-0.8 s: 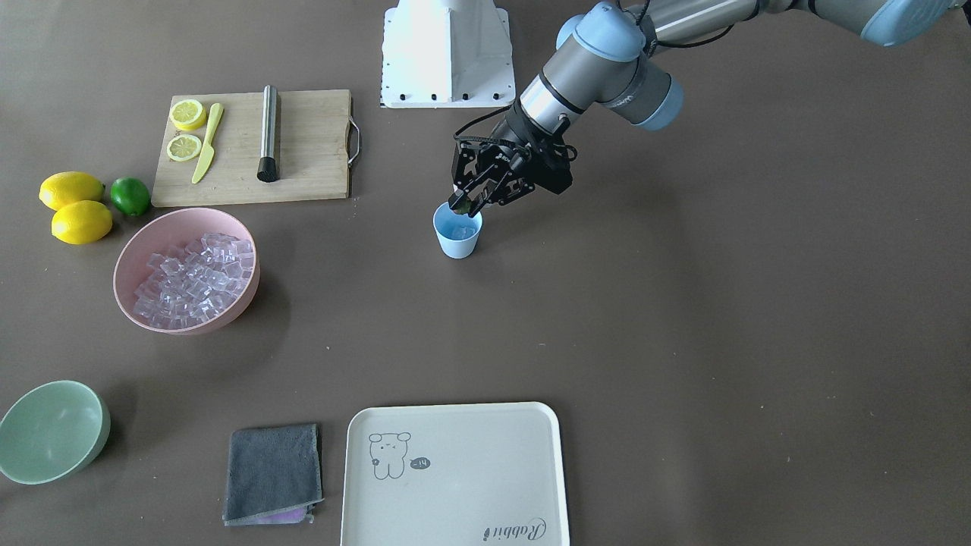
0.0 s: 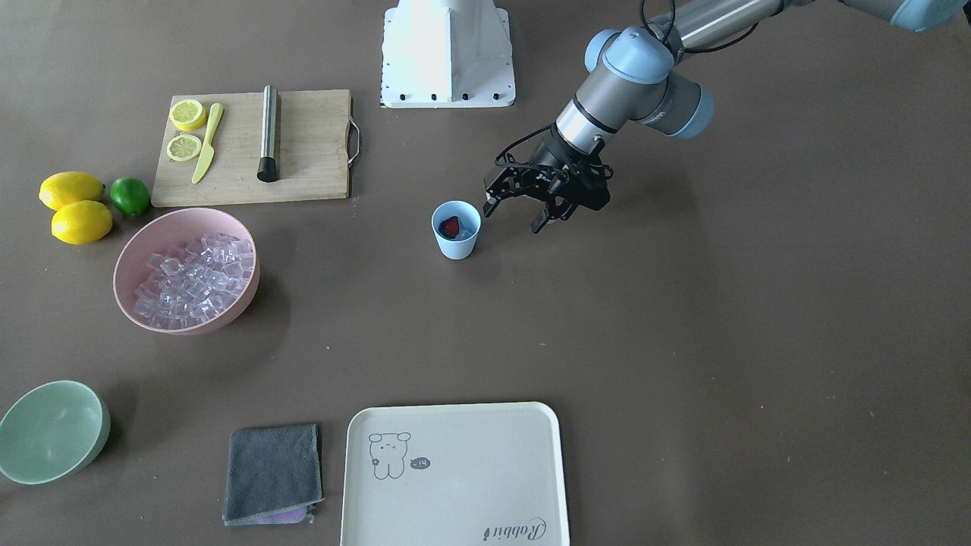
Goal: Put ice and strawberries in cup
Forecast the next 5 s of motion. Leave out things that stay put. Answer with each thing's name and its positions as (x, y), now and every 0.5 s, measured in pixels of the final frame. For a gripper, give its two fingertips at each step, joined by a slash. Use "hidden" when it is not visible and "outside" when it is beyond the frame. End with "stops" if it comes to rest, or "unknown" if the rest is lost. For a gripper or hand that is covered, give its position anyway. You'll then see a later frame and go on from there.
robot's left gripper: (532, 230)/(488, 214) (669, 261)/(624, 245) (881, 260)/(824, 241) outside/(961, 206) outside outside outside stops

